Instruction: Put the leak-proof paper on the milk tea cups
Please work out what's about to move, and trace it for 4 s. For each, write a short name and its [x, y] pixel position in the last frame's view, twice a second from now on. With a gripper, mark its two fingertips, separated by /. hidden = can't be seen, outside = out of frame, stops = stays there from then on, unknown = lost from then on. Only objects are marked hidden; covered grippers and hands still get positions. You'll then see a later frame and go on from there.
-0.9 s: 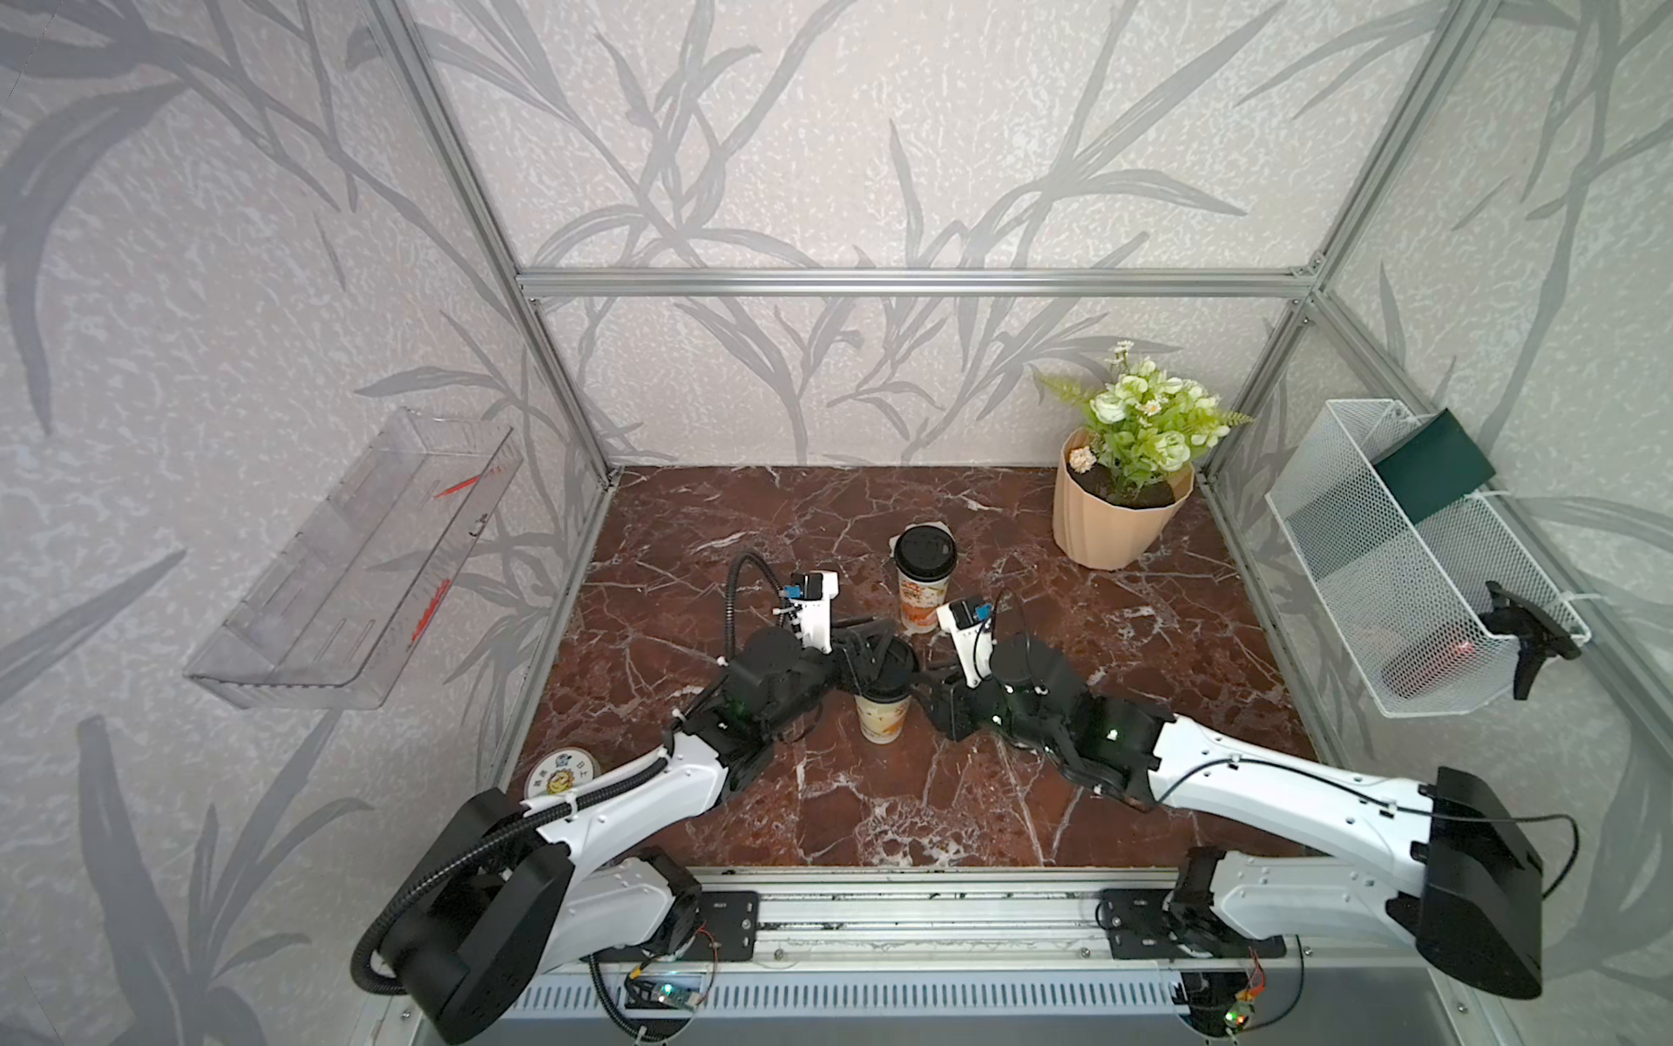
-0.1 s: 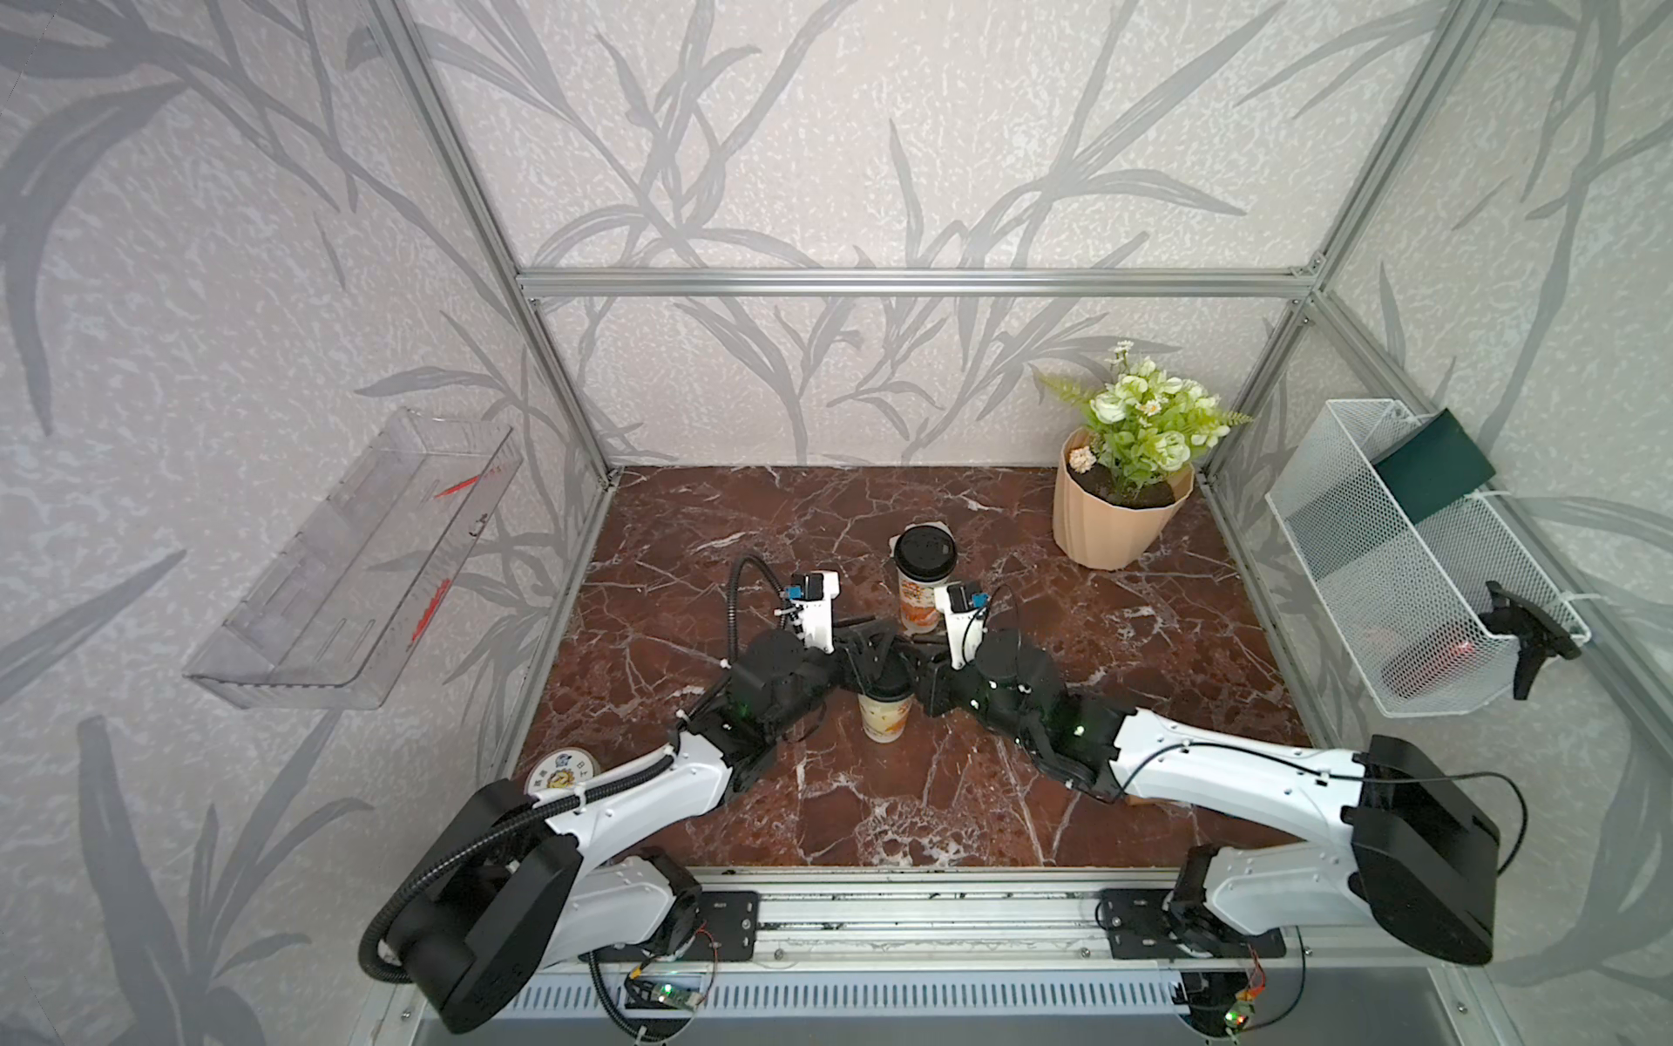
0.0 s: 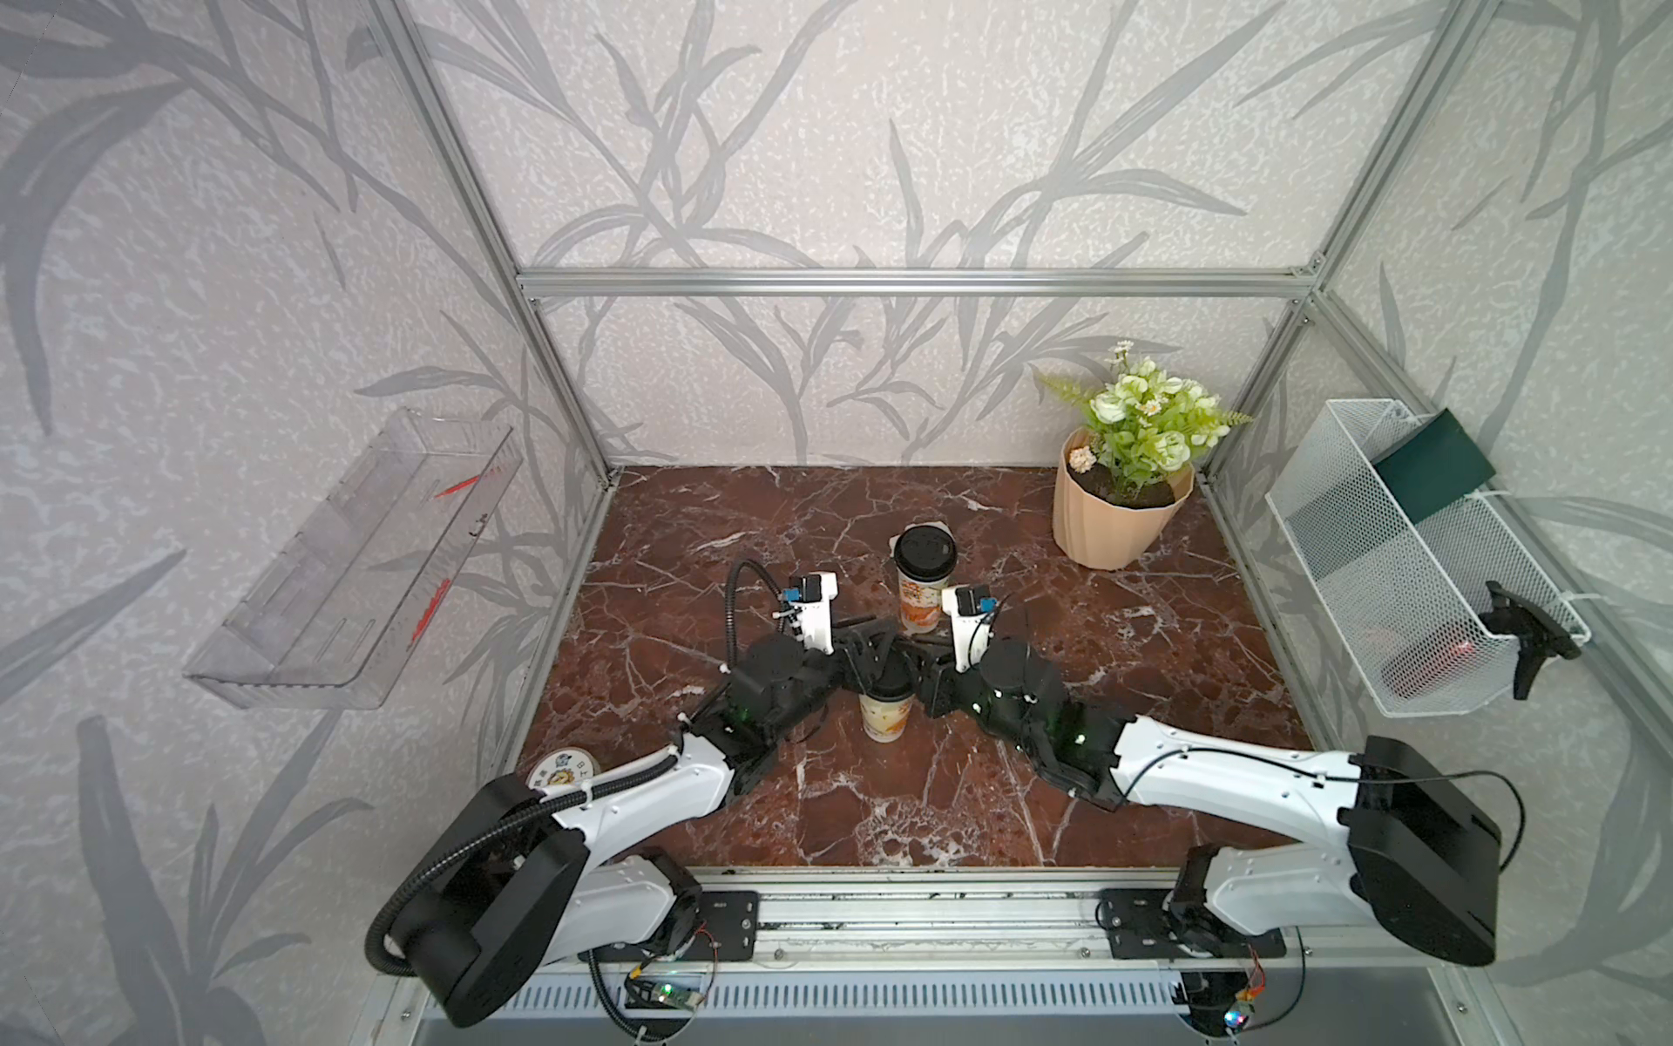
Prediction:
left gripper: [878, 630]/[878, 683] [882, 638]/[880, 688] [873, 645]/[868, 695] [862, 653]/[857, 698] [858, 655]/[855, 697] [842, 644]/[842, 688] [751, 649]/[764, 681] [714, 650]/[728, 679] [727, 615]/[735, 646]
right gripper: [912, 641]/[902, 683] [909, 644]/[898, 686] [909, 651]/[898, 689] [906, 654]/[896, 689] [904, 654]/[896, 689] [915, 651]/[908, 689] [1004, 622]/[1010, 666] [1070, 649]/[1067, 677] [1085, 628]/[1080, 654]

